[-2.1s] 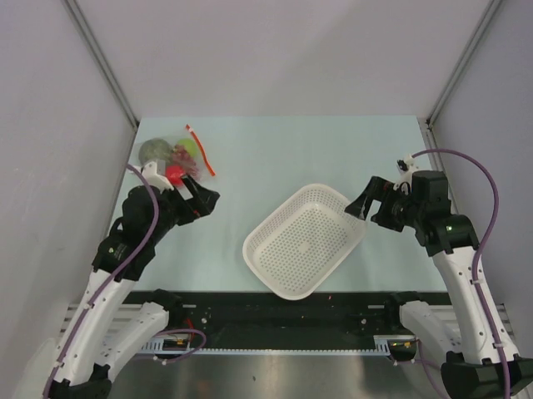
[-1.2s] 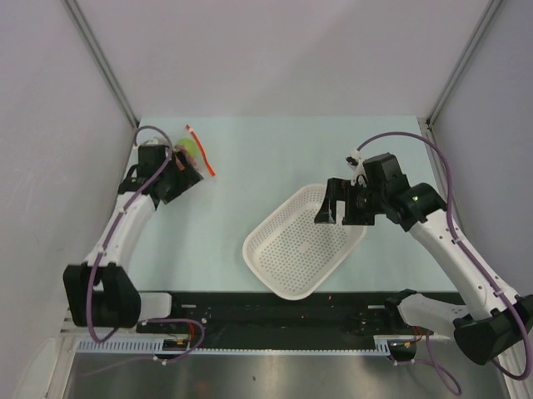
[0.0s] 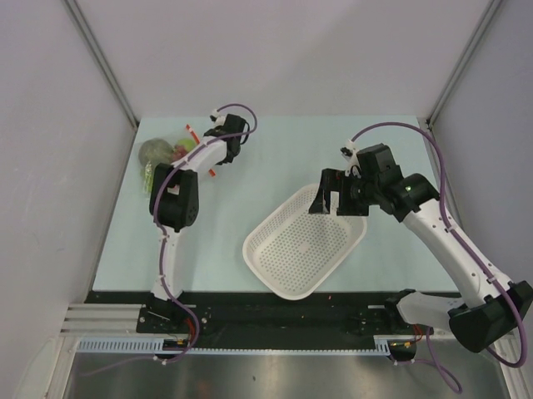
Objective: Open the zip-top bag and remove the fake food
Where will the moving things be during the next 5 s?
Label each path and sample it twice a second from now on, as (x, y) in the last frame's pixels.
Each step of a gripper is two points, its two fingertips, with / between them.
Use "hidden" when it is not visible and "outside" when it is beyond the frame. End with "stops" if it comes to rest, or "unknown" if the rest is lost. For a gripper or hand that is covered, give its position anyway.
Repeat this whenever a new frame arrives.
clear zip-top bag with orange zipper: (173, 162) (186, 166) (216, 174) (217, 179) (214, 181) (212, 197) (209, 195) (207, 194) (204, 195) (205, 196) (207, 199)
green apple: (187, 149) (201, 153) (235, 164) (236, 171) (232, 171) (231, 182) (221, 182) (219, 183) (216, 184) (219, 186) (220, 189)
bunch of red grapes: (186, 163) (194, 169) (214, 185) (212, 191) (211, 193) (213, 202) (210, 204) (208, 205) (200, 206) (199, 209) (200, 211)
round red fruit: hidden hidden (201, 188) (197, 193) (196, 198) (200, 207) (199, 207) (197, 206) (192, 205) (193, 207) (195, 210)
gray-green melon: (155, 154) (172, 157) (212, 164) (218, 169) (216, 170) hidden hidden hidden hidden hidden hidden
pale leafy celery stalk: (150, 175) (150, 175) hidden hidden hidden (191, 204) hidden hidden hidden hidden hidden
robot's left gripper: (203, 161)/(205, 162) (206, 158)/(206, 158) (214, 176)/(214, 176) (215, 185)/(215, 185) (213, 188)/(213, 188) (218, 176)/(235, 181) (227, 169)/(238, 173) (231, 172)/(231, 172) (225, 174)/(225, 174) (226, 177)/(226, 177) (228, 181)/(228, 181)
robot's right gripper: (310, 211)/(336, 212) (287, 192)/(311, 193) (252, 144)/(274, 150) (240, 160)/(258, 169) (248, 159)/(249, 160) (241, 168)/(241, 168) (236, 166)/(236, 166) (233, 161)/(243, 174) (260, 159)/(276, 156) (247, 175)/(248, 158) (236, 176)/(236, 165)

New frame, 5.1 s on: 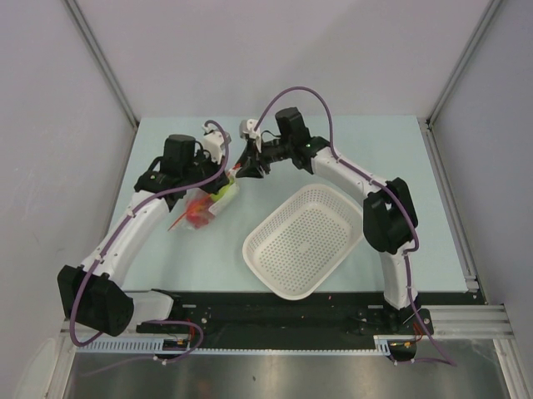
clear zip-top bag with orange zipper: (207, 199) (209, 200) (210, 202) (207, 199) (204, 202) (201, 209) (206, 206) (207, 206) (207, 205) (207, 203) (209, 196)
green apple: (220, 190) (220, 190) (220, 191) (216, 190) (210, 198) (207, 207) (212, 201) (213, 201) (213, 200) (213, 196) (214, 187)
bunch of red grapes: (201, 212) (202, 212) (204, 214) (199, 213) (193, 218) (189, 224) (195, 221) (197, 222) (197, 221) (197, 219) (202, 211)
round red fruit: (196, 211) (197, 211) (199, 213) (195, 211) (189, 216) (185, 220) (190, 219) (192, 219) (192, 219) stops
robot's left gripper: (228, 181)/(228, 181) (224, 176)/(234, 181) (235, 176)/(235, 177) (228, 176)/(229, 177) (209, 194)/(211, 194) (216, 192)/(217, 192) (224, 191)/(225, 192) (225, 191)/(226, 191) (219, 187)/(230, 192) (221, 186)/(222, 186) (204, 192)/(204, 192)
robot's right gripper: (236, 175)/(236, 167) (236, 173)/(236, 173) (235, 174)/(235, 174) (234, 167)/(234, 167) (251, 146)/(251, 146) (244, 169)/(245, 157) (232, 174)/(228, 164) (229, 181)/(226, 172) (229, 179)/(229, 179) (230, 178)/(230, 178) (227, 164)/(227, 164)

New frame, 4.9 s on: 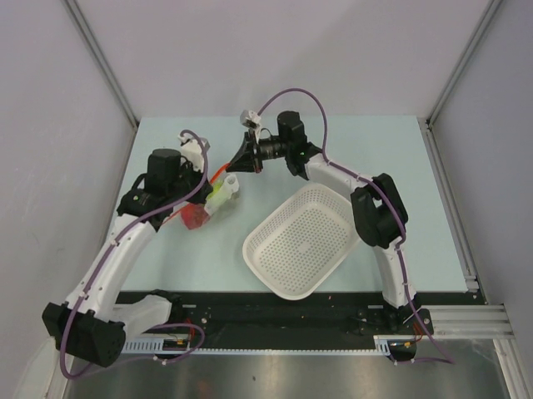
clear zip-top bag with orange zipper: (207, 199) (213, 192) (215, 192) (219, 193) (220, 193) (220, 195) (220, 196) (221, 197) (227, 199) stops
green apple: (213, 191) (216, 182) (220, 181) (225, 181) (226, 181) (226, 183) (226, 184) (230, 185) (241, 190) (248, 194) (248, 193)
bunch of red grapes: (197, 215) (210, 207) (216, 206) (220, 205) (221, 204) (221, 206) (221, 207) (222, 207) (225, 210) stops
round red fruit: (192, 215) (202, 218) (211, 219) (215, 219) (216, 219) (215, 220) stops
robot's left gripper: (210, 188)/(210, 188) (194, 209)/(194, 209) (210, 218)/(210, 218) (217, 212)/(217, 212) (218, 211)/(218, 211) (207, 200)/(224, 199) (211, 183)/(228, 181) (215, 180)/(215, 180) (221, 177)/(221, 177) (226, 177)/(226, 177) (228, 176)/(228, 176)
robot's right gripper: (227, 168)/(227, 168) (230, 154)/(230, 154) (225, 149)/(244, 139) (247, 154)/(272, 159) (233, 166)/(249, 170) (232, 172)/(232, 172) (230, 173)/(230, 173) (241, 176)/(244, 177) (246, 176)/(253, 174) (241, 192)/(255, 189) (238, 197)/(259, 193)

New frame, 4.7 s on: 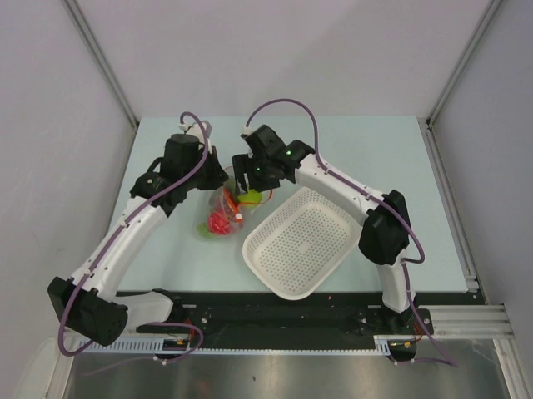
clear zip-top bag with orange zipper: (231, 202) (224, 204) (219, 201) (217, 200) (219, 202) (220, 203) (220, 203) (221, 204) (220, 205) (209, 206) (200, 203)
green apple: (249, 195) (247, 192) (237, 187) (246, 177) (278, 203) (294, 238) (295, 246) (297, 242) stops
bunch of red grapes: (228, 213) (228, 212) (225, 210) (221, 211) (221, 214) (221, 214) (221, 215) (221, 215) (222, 215) (213, 217) (205, 217)
round red fruit: (219, 223) (217, 223) (214, 222) (210, 223) (208, 225) (207, 226) (208, 226) (209, 226) (210, 226) (197, 222) (189, 219)
gray-green melon: (225, 192) (214, 197) (208, 196) (210, 194) (215, 194) (217, 195) (217, 195) (217, 196) (216, 197) (207, 197) (201, 193)
pale leafy celery stalk: (209, 225) (204, 227) (202, 227) (200, 229) (199, 230) (199, 230) (199, 230) (199, 230) (199, 230) (189, 225) (181, 220)
robot's left gripper: (227, 176)/(227, 176) (227, 176)/(227, 176) (220, 177)/(220, 177) (207, 175)/(207, 175) (209, 177)/(209, 177) (210, 177)/(210, 177) (211, 179)/(211, 179) (213, 180)/(213, 180) (213, 179)/(213, 179) (208, 177)/(208, 177) (198, 174)/(198, 174)
robot's right gripper: (237, 194)/(258, 190) (236, 201)/(258, 197) (240, 195)/(245, 193) (233, 179)/(244, 176) (291, 208)/(302, 208) (298, 243)/(309, 242) (285, 239)/(313, 238) (235, 187)/(246, 189) (217, 202)/(231, 205) (206, 211)/(222, 214) (200, 204)/(200, 204)

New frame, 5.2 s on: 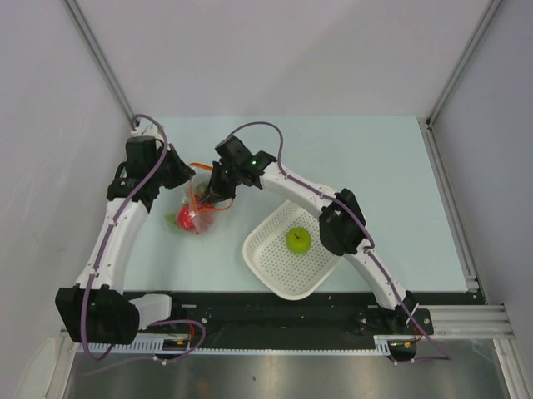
bunch of red grapes: (203, 215) (217, 181) (242, 172) (313, 223) (326, 236) stops
robot's left gripper: (193, 172)/(193, 172) (188, 170)/(188, 170) (186, 170)/(186, 170) (189, 166)/(189, 166) (190, 166)/(190, 166) (192, 165)/(192, 165) (193, 164)/(193, 164) (197, 165)/(197, 165) (210, 174)/(210, 174) (201, 176)/(210, 171) (167, 210)/(167, 210)
robot's right gripper: (205, 201)/(205, 201) (212, 166)/(212, 166) (253, 153)/(253, 153) (318, 216)/(319, 216) (316, 218)/(337, 227) (254, 178)/(269, 184) (210, 185)/(216, 187) (196, 203)/(207, 206) (199, 219)/(214, 223) (198, 213)/(214, 219) (197, 211)/(213, 219)

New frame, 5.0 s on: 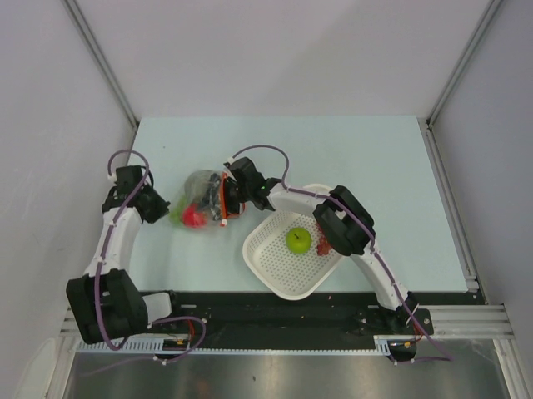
clear zip-top bag with orange zipper: (204, 199) (206, 199) (207, 200) (207, 201) (210, 201) (209, 201) (209, 201) (206, 202) (206, 207) stops
round red fruit: (193, 216) (197, 217) (209, 211) (225, 200) (278, 220) (287, 258) (277, 251) (272, 245) stops
pale leafy celery stalk: (183, 214) (188, 214) (191, 215) (192, 215) (191, 215) (189, 215) (189, 215) (189, 216) (192, 219) stops
robot's left gripper: (167, 210)/(167, 210) (182, 214)/(182, 214) (187, 214)/(187, 214) (183, 216)/(183, 216) (185, 210)/(185, 210) (177, 199)/(183, 194) (181, 202)/(184, 199) (181, 198)/(182, 197) (184, 213)/(185, 213) stops
robot's right gripper: (197, 211)/(213, 219) (194, 212)/(211, 220) (197, 218)/(209, 223) (222, 200)/(232, 206) (278, 217)/(292, 220) (289, 244)/(318, 244) (256, 211)/(274, 215) (218, 204)/(224, 206) (213, 219)/(223, 222) (214, 226)/(219, 228) (211, 227)/(220, 231)

